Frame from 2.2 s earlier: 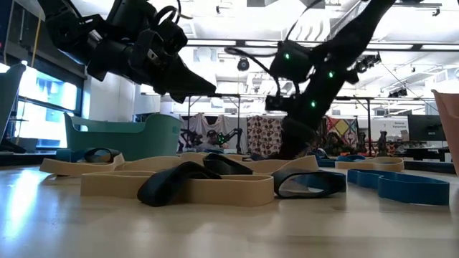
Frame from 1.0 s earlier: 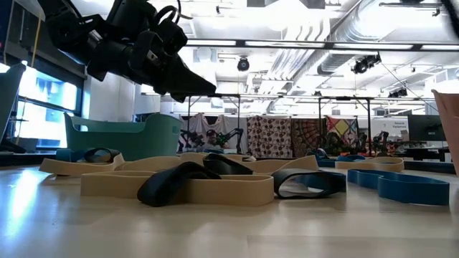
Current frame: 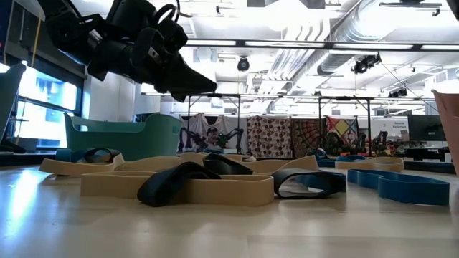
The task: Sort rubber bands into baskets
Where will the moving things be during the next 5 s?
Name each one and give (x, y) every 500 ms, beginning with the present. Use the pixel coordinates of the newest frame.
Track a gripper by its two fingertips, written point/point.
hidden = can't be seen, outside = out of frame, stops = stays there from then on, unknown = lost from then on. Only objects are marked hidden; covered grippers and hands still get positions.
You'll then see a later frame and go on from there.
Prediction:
black rubber band: (308, 183) (308, 183) (308, 183) (319, 155) (338, 108) (357, 61) hidden hidden hidden hidden hidden
robot's left gripper: (216, 87)/(216, 87) (216, 86)/(216, 86) (214, 90)/(214, 90) (212, 96)/(212, 96) (212, 96)/(212, 96) (212, 96)/(212, 96) (212, 96)/(212, 96) (212, 96)/(212, 96) (207, 89)/(207, 89) (147, 98)/(145, 98) (129, 130)/(117, 130)
robot's right gripper: outside outside/(420, 20) (277, 45)/(280, 59) (317, 144)/(303, 148) (318, 193)/(308, 189) (344, 97)/(343, 97) outside outside outside outside outside

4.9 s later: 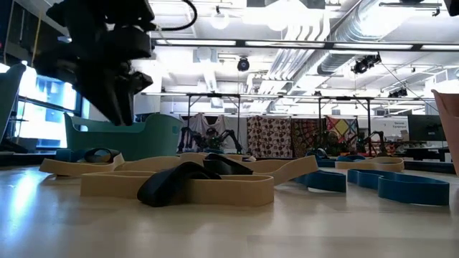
black rubber band: (102, 156) (102, 156) (102, 156) (103, 144) (125, 119) (168, 88) (174, 82) (176, 79) hidden hidden hidden
robot's left gripper: (130, 125)/(120, 125) (123, 147)/(111, 150) (112, 149)/(107, 151) (105, 147)/(105, 147) (137, 117)/(137, 117) (171, 91)/(171, 91) (182, 81)/(182, 81) (186, 75)/(186, 75) (199, 65)/(192, 54) (217, 48)/(209, 34) (217, 48)/(208, 34)
robot's right gripper: outside outside outside (434, 19)/(433, 20) (308, 60)/(308, 61) (214, 70)/(222, 77) (189, 67)/(197, 76) (192, 72)/(192, 72) (204, 79)/(204, 79) (389, 30)/(389, 30) outside

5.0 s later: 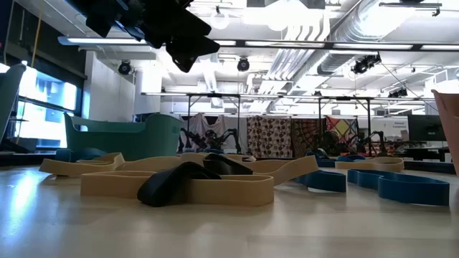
robot's left gripper: (217, 48)/(208, 34) (215, 51)/(206, 38) (206, 61)/(198, 52) (196, 62)/(196, 62) (200, 61)/(200, 61) (199, 64)/(199, 64) (199, 65)/(199, 65) (199, 65)/(199, 65) (198, 66)/(198, 66) stops
robot's right gripper: outside outside outside (375, 20)/(376, 35) (271, 98)/(274, 106) (243, 158)/(248, 160) (239, 176)/(244, 178) (246, 167)/(251, 169) (245, 154)/(249, 159) (239, 178)/(243, 179) (233, 176)/(235, 177)

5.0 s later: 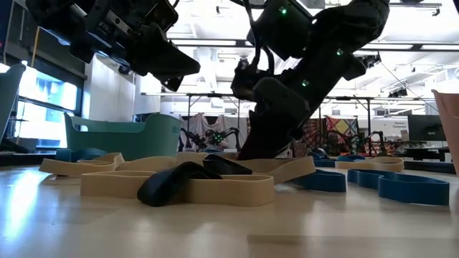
black rubber band: hidden (265, 133) (363, 95) hidden hidden hidden hidden hidden hidden hidden hidden
black rubber band: (227, 167) (240, 165) (242, 162) (242, 161) (242, 161) (242, 161) (242, 161) (242, 161) (242, 161) (242, 161) (266, 140)
tan rubber band: (260, 168) (266, 158) (263, 165) (261, 169) stops
robot's left gripper: (198, 69)/(198, 69) (200, 69)/(200, 69) (200, 69)/(200, 69) (200, 70)/(200, 70) (200, 70)/(200, 70) (200, 70)/(200, 70) (202, 75)/(201, 75) (197, 87)/(197, 86) (192, 96)/(192, 96) stops
robot's right gripper: (233, 176)/(235, 177) (259, 135)/(259, 135) (340, 95)/(340, 95) outside outside outside (420, 0)/(417, 14) (300, 42)/(297, 62) (248, 111)/(245, 123) (254, 150)/(250, 160) (268, 140)/(267, 141)

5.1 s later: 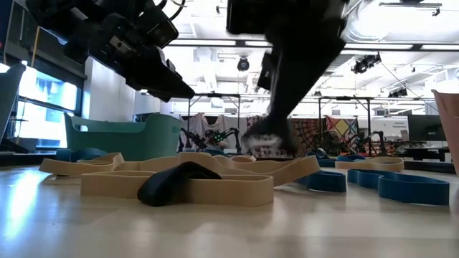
black rubber band: (270, 135) (327, 62) hidden hidden hidden hidden hidden hidden hidden hidden hidden
robot's left gripper: (192, 95)/(192, 95) (193, 94)/(193, 94) (196, 90)/(195, 90) (195, 91)/(195, 90) (204, 92)/(204, 92) (214, 73)/(214, 73) stops
robot's right gripper: (278, 122)/(278, 122) (406, 6)/(406, 6) outside outside outside outside (356, 85)/(356, 85) (362, 121)/(362, 121) (382, 141)/(393, 140) (376, 149)/(392, 149) (382, 161)/(393, 162)

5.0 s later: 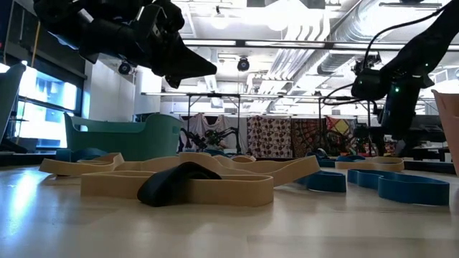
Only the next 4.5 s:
robot's left gripper: (216, 71)/(216, 71) (216, 71)/(216, 71) (216, 71)/(216, 71) (214, 79)/(214, 79) stops
robot's right gripper: (382, 161)/(393, 162) (377, 152)/(377, 152) (366, 134)/(367, 134) (335, 117)/(335, 117) (308, 91)/(308, 91) (349, 14)/(349, 14) outside outside outside outside

